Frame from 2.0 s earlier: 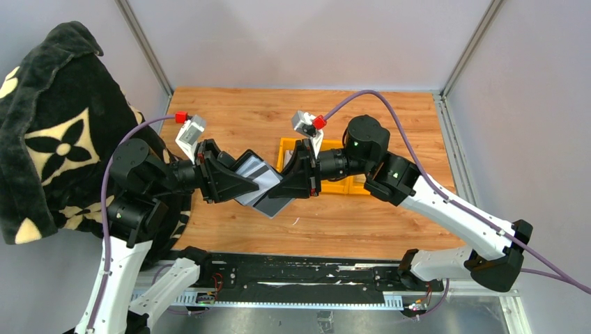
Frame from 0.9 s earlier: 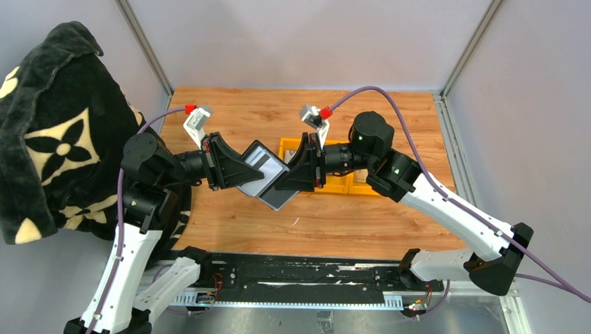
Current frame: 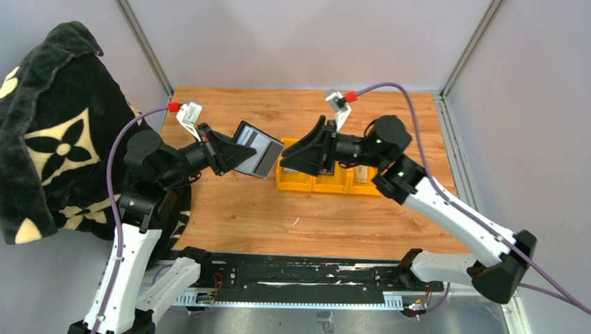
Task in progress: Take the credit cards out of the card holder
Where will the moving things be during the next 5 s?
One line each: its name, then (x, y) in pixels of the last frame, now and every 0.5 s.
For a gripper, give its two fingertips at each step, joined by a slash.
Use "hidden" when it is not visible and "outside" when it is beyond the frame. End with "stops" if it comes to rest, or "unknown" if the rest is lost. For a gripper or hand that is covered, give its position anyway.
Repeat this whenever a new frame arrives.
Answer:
black card: (266, 159) (269, 159) (264, 157) (265, 160) (266, 168) (266, 174) (265, 172) (262, 168) (262, 168) (266, 171) (266, 171)
robot's right gripper: (280, 161)/(281, 153) (266, 166)/(266, 161) (259, 161)/(258, 158) (256, 160)/(255, 160) (255, 163)/(255, 163) (259, 167)/(259, 167) (264, 159)/(263, 158) (260, 154)/(259, 153) (258, 153)/(258, 153) (264, 156)/(264, 156) (267, 159)/(267, 159)

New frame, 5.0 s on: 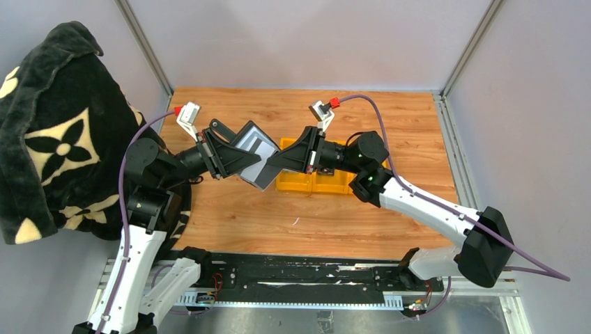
black card holder with clear sleeves: (254, 155) (249, 151) (248, 151) (251, 153) (252, 154) (252, 155) (248, 149) (241, 146) (243, 156) (247, 160) (248, 160)
white card with magnetic stripe: (258, 161) (255, 161) (255, 161) (255, 161) (255, 161) (256, 162) (268, 165) (287, 163) (292, 157) stops
black card: (266, 171) hidden hidden (261, 168) (262, 170) (262, 170) (258, 164) (250, 159) (248, 168) (253, 172) (254, 173)
robot's left gripper: (259, 155)/(260, 156) (257, 154)/(258, 155) (256, 152)/(256, 153) (256, 152)/(256, 153) (256, 152)/(256, 152) (256, 154)/(257, 154) (255, 149)/(255, 150) (243, 143)/(245, 144) (248, 156)/(250, 158) stops
robot's right gripper: (268, 159)/(268, 159) (269, 161)/(269, 161) (278, 167)/(274, 164) (271, 164)/(266, 160) (263, 164)/(259, 162) (259, 163)/(259, 163) (266, 167)/(266, 167) (292, 169)/(292, 169) (292, 155)/(292, 155) (294, 158)/(294, 158) (292, 160)/(292, 160)

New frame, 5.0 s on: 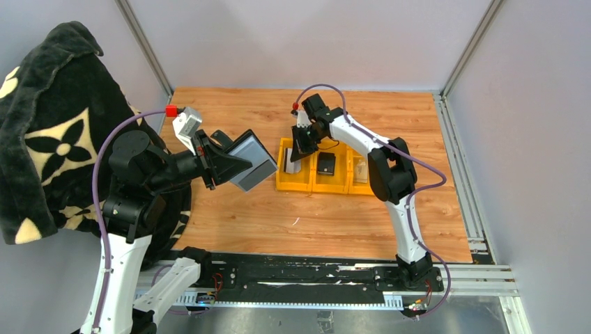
black card holder with clear sleeves: (248, 160) (250, 163) (253, 166) (257, 168) (260, 167) (262, 170) (261, 177) (261, 179) (262, 168) (262, 160) (259, 154)
black card: (254, 173) (256, 176) (258, 179) (263, 183) (266, 183) (265, 188) (261, 193) (258, 194) (254, 186) (251, 176) (249, 166)
robot's left gripper: (251, 160)/(252, 161) (252, 161)/(253, 163) (255, 165)/(256, 167) (259, 176)/(260, 178) (258, 179)/(259, 196) (254, 169)/(256, 175) (257, 173)/(257, 174) (257, 183)/(258, 184) (254, 174)/(258, 197) (254, 169)/(257, 178) (256, 167)/(257, 174)
robot's right gripper: (292, 160)/(292, 160) (292, 149)/(301, 148) (293, 136)/(303, 125) (268, 182)/(264, 164) (262, 170)/(262, 170) (275, 163)/(275, 162) (272, 177)/(270, 165) (270, 187)/(269, 180) (270, 172)/(270, 172) (283, 160)/(283, 160) (278, 152)/(278, 152)

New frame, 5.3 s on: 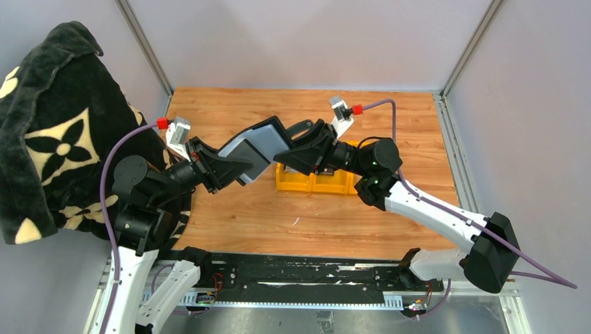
black card holder with clear sleeves: (257, 149) (257, 169) (261, 191) (265, 198) (269, 204) (272, 204) (273, 200) (270, 177) (266, 170) (263, 167) (261, 166)
black card: (248, 160) (248, 174) (251, 193) (254, 199) (257, 204) (259, 204) (261, 201) (262, 180) (261, 173) (259, 170) (257, 169)
robot's left gripper: (250, 158)/(252, 160) (246, 165)/(248, 169) (249, 194)/(250, 197) (249, 197)/(250, 201) (252, 196)/(255, 212) (266, 193)/(268, 202) (269, 200)/(269, 204) (268, 179)/(270, 182) (266, 168)/(268, 170) stops
robot's right gripper: (274, 156)/(273, 149) (284, 158)/(295, 131) (274, 184)/(278, 159) (269, 203)/(268, 181) (269, 199)/(269, 198) (275, 198)/(275, 197) (280, 200)/(279, 197) (290, 168)/(295, 152) (275, 172)/(278, 164) (271, 166)/(273, 162) (267, 162)/(269, 159)

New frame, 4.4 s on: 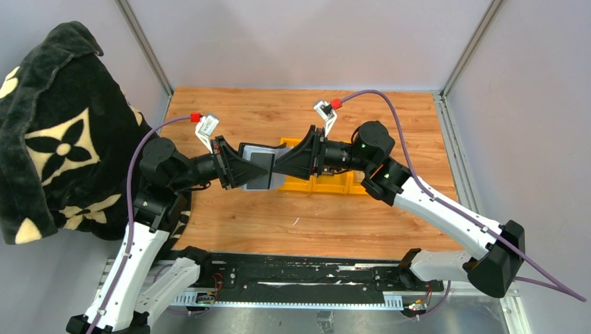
robot's right gripper: (273, 167)/(275, 162) (267, 164)/(269, 160) (264, 160)/(266, 157) (274, 159)/(279, 150) (266, 158)/(269, 153) (273, 166)/(275, 162) (266, 166)/(267, 164) (265, 160)/(266, 159) (271, 167)/(271, 167) (273, 170)/(273, 170) (280, 170)/(280, 170)

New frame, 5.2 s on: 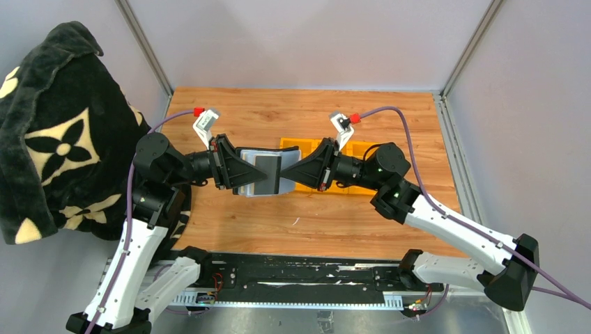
black card: (267, 175) (265, 176) (265, 174) (265, 173) (265, 174) (267, 177) (272, 179) (273, 177) (297, 169) (322, 163) (337, 160)
robot's right gripper: (281, 171)/(281, 171) (278, 174)/(279, 170) (284, 176)/(284, 168) (274, 175)/(273, 171) (271, 172)/(271, 171) (276, 175)/(276, 175) (285, 179)/(285, 178) (279, 179)/(278, 177) (298, 172)/(298, 172) (337, 153)/(337, 153) (337, 160)/(337, 160)

